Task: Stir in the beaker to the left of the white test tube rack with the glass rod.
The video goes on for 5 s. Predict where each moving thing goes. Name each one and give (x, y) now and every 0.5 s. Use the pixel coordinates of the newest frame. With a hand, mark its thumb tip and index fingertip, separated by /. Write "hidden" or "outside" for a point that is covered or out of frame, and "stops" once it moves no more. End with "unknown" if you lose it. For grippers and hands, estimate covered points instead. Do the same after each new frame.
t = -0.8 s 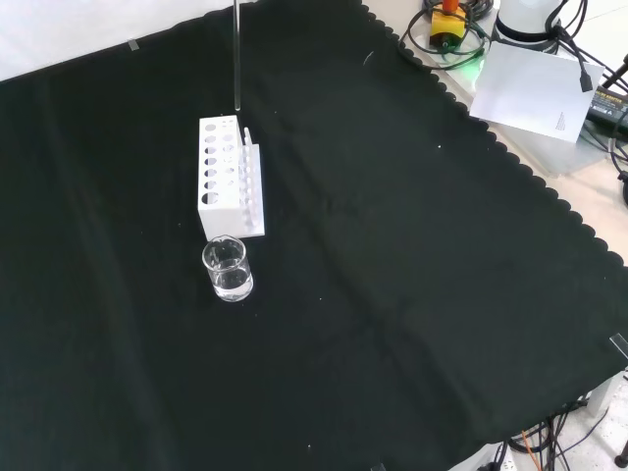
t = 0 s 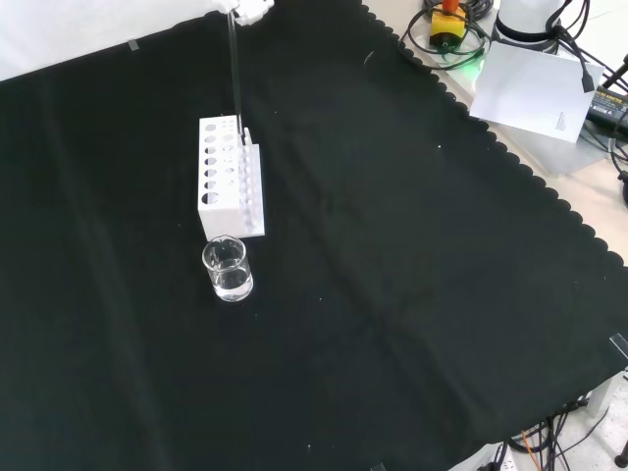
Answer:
glass rod: (234, 55) (239, 87) (234, 109) (230, 135) (224, 158) (212, 175) (207, 197) (205, 209) (205, 217) (206, 225) (207, 233)
white robot hand: (240, 15)/(227, 5) (246, 43)/(233, 34) (239, 69)/(226, 60) (233, 94)/(220, 88) (226, 117)/(212, 113) (214, 130)/(200, 130) (208, 159)/(194, 159) (205, 173)/(191, 173) (206, 184)/(192, 184) (208, 193)/(195, 194) (211, 202)/(197, 204)

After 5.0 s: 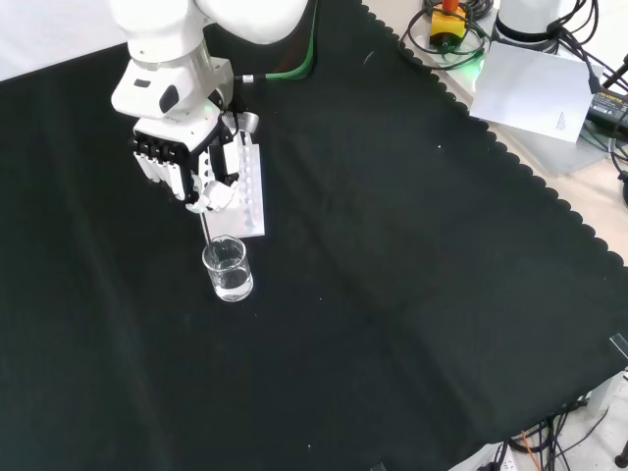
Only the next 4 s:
glass rod: (207, 233) (222, 226) (226, 223) (215, 225) (216, 227) (225, 230) (229, 223) (232, 213) (234, 207)
white robot hand: (211, 202)/(197, 204) (224, 195)/(211, 197) (228, 191)/(215, 194) (218, 193)/(205, 196) (220, 196)/(206, 199) (230, 199)/(217, 202) (235, 190)/(222, 192) (239, 179)/(225, 179) (241, 172)/(228, 172)

